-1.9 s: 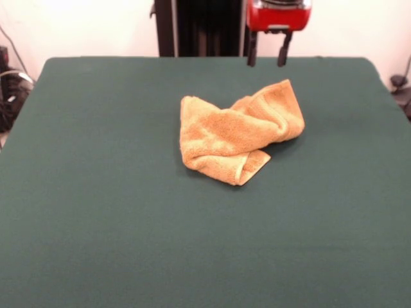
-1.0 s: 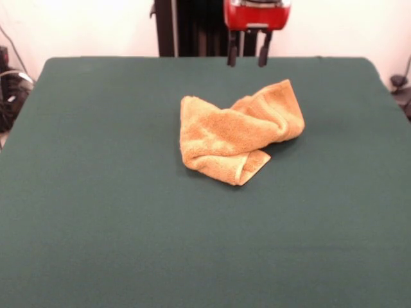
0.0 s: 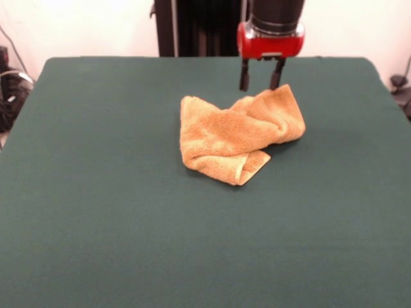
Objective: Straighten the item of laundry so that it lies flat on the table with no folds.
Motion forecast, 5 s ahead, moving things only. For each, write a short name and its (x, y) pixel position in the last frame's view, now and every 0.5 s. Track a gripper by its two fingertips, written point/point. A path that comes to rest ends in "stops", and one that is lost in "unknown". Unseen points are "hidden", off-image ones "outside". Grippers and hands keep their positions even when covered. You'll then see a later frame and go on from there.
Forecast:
gripper: (272, 89)/(251, 90) (274, 100)/(252, 101) (282, 101)/(261, 103) (290, 97)/(268, 99) (298, 89)/(274, 91) (296, 88)/(272, 90) (296, 91)/(273, 93) (300, 94)/(278, 96) (306, 94)/(284, 97) (307, 97)/(286, 99) (303, 105)/(283, 108)

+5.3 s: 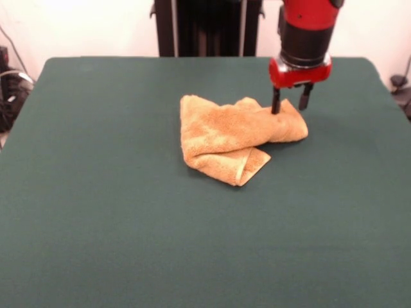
orange towel: (236, 135) (236, 135) (236, 135) (236, 135) (236, 135) (236, 136) (236, 136) (236, 136) (237, 136) (242, 135) (247, 133)
gripper: (302, 108)/(282, 111) (302, 110)/(283, 113) (305, 114)/(286, 117) (306, 116)/(287, 119) (306, 116)/(286, 120) (292, 120)/(291, 120) (292, 120)/(292, 120) (292, 120)/(292, 120) (293, 120)/(293, 120) (301, 121)/(301, 121) (308, 121)/(308, 121)

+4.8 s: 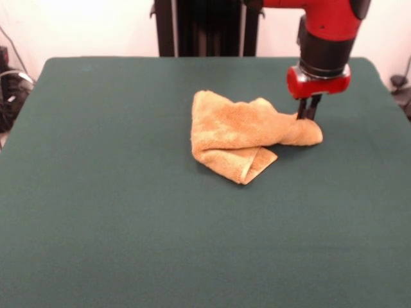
orange towel: (247, 133) (247, 133) (246, 134) (243, 133) (240, 128) (238, 123) (238, 119) (239, 114) (241, 110) (242, 107) (242, 104)
gripper: (308, 121)/(308, 121) (309, 121)/(309, 121) (308, 121)/(308, 121) (298, 103)/(298, 103) (283, 76)/(283, 76) (282, 66)/(282, 66) (284, 52)/(284, 52) (285, 32)/(285, 32) (286, 22)/(286, 22) (288, 13)/(288, 13) (290, 4)/(290, 4)

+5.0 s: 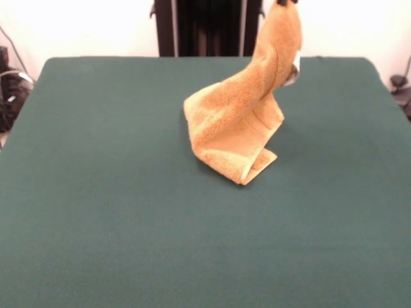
orange towel: (242, 104) (248, 97) (268, 90) (281, 79) (292, 84) (292, 92) (279, 101) (276, 104) (284, 101) (307, 96) (306, 97)
gripper: (290, 3)/(290, 3) outside outside outside outside outside outside (344, 3)/(344, 3) outside outside outside

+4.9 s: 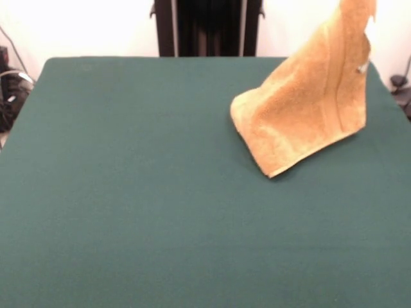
orange towel: (309, 94) (293, 109) (286, 114) (285, 114) (284, 113) (284, 113) (283, 113) (284, 113) (284, 114) (283, 118) (282, 119)
gripper: outside (362, 3)/(362, 3) (345, 22)/(345, 22) (318, 24)/(318, 24) (305, 25)/(305, 25) (298, 28)/(298, 28) (291, 30)/(291, 30) (288, 34)/(288, 34) (292, 37)/(292, 37) (293, 39)/(285, 38) (299, 41)/(280, 37)

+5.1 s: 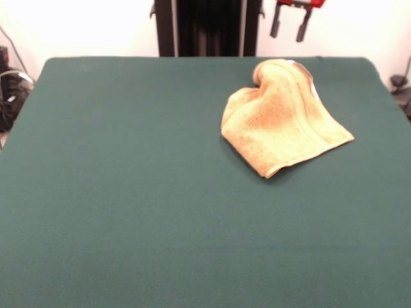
gripper: (299, 40)/(280, 37) (306, 30)/(286, 26) (318, 25)/(295, 22) (330, 36)/(304, 33) (315, 44)/(285, 40) (298, 64)/(268, 58) (298, 78)/(269, 72) (308, 91)/(280, 86) (306, 104)/(280, 100) (302, 123)/(275, 119) (304, 132)/(277, 128)

